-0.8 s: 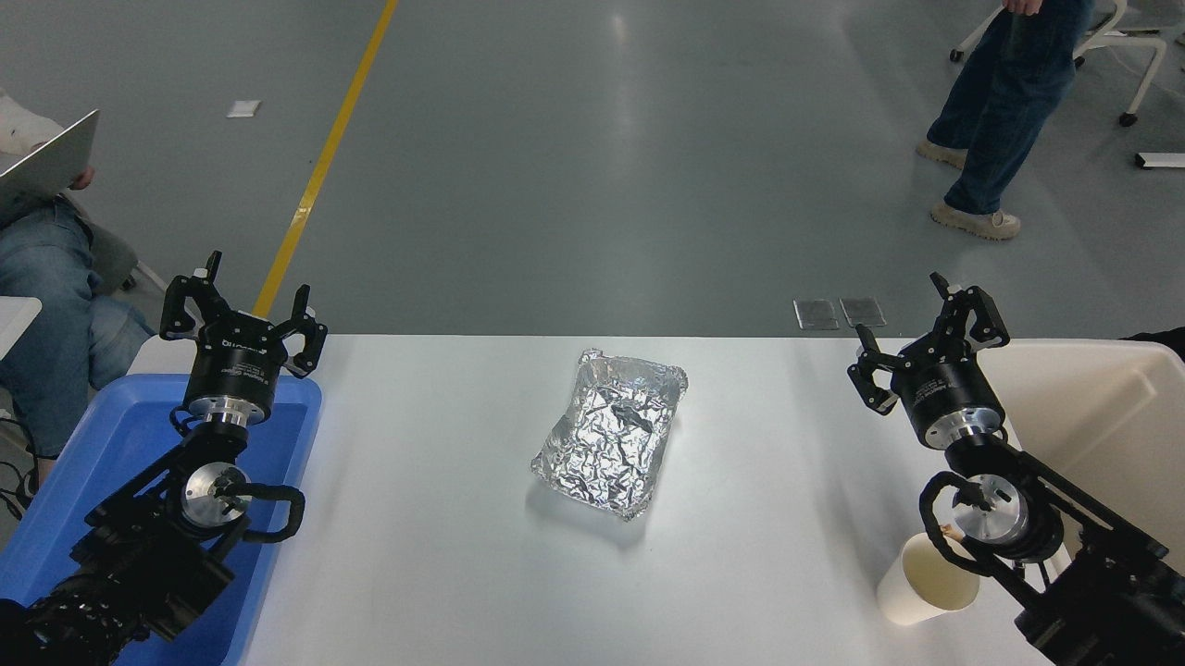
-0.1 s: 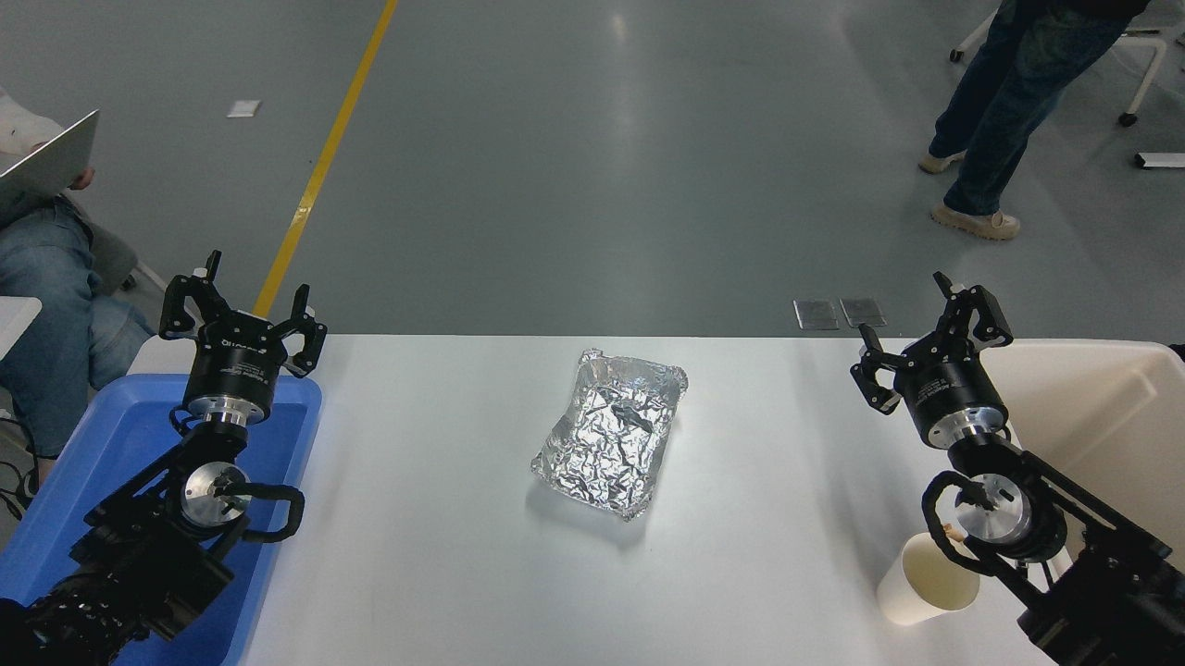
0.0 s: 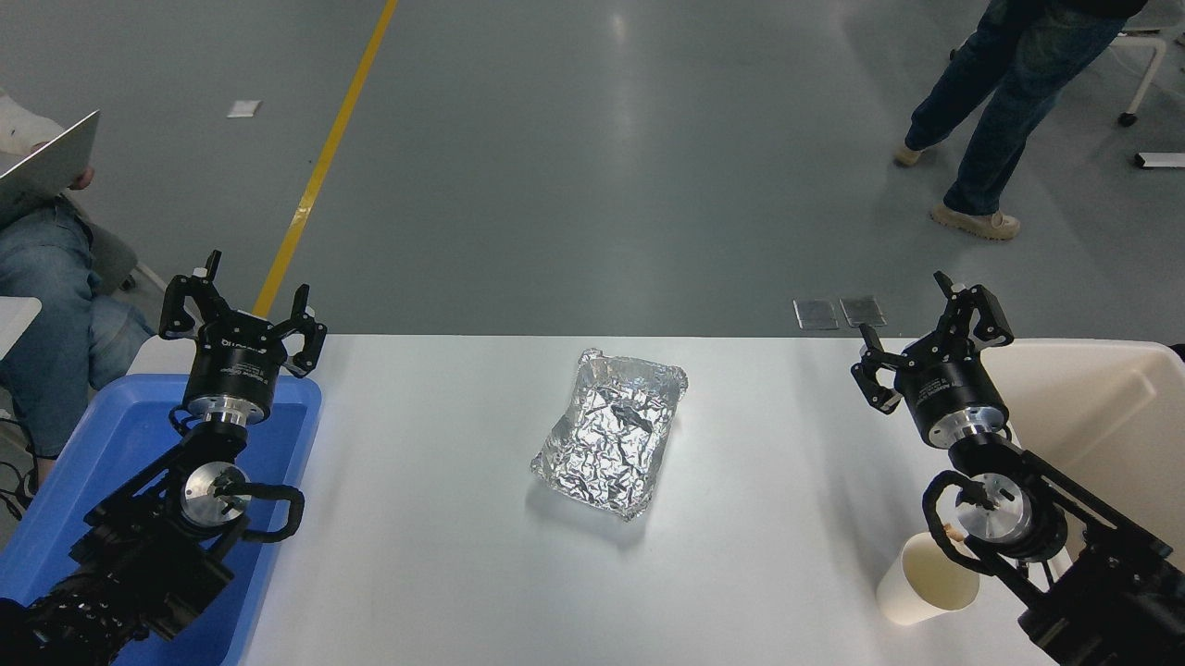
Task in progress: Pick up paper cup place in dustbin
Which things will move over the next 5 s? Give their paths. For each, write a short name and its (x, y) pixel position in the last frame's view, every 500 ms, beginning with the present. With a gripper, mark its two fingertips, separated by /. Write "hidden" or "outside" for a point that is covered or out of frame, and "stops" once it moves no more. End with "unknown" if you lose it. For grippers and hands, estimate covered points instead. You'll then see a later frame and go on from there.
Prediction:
robot's right gripper: (932, 281)/(864, 328) (935, 274)/(867, 321) (950, 228)/(893, 286) (907, 185)/(896, 260) (828, 157)/(879, 208) (816, 328)/(896, 344) (930, 440)/(1025, 448) (975, 519)/(1073, 531) (947, 581)/(1037, 597) (951, 589)/(987, 597) (958, 565)/(958, 565)

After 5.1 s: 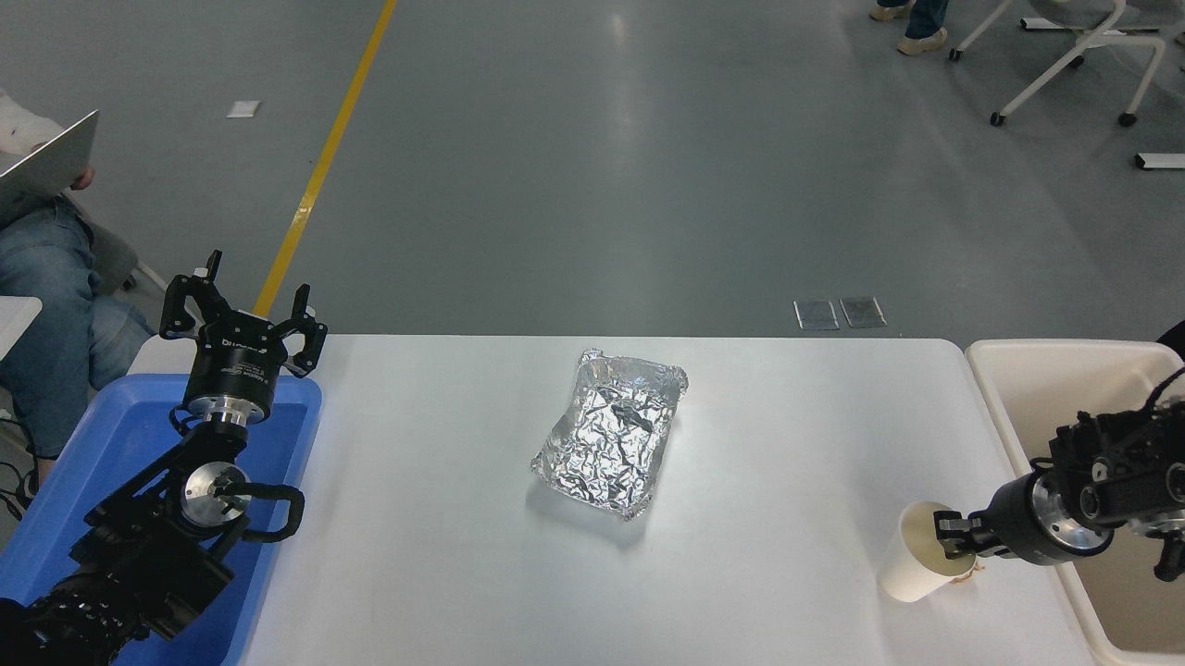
white paper cup: (924, 551) (851, 421) (822, 301) (877, 198) (1013, 191) (1108, 326) (1157, 455) (1155, 494) hidden hidden hidden
robot's right gripper: (950, 547)/(950, 547) (867, 421)/(867, 421) (845, 299)/(845, 299) (888, 211)/(888, 211) (1045, 204)/(1045, 204) (1159, 364)/(1159, 364) (1179, 501)/(1179, 501) (1183, 488)/outside (1107, 298)/(1134, 367) (845, 186)/(899, 232) (754, 296)/(832, 319)

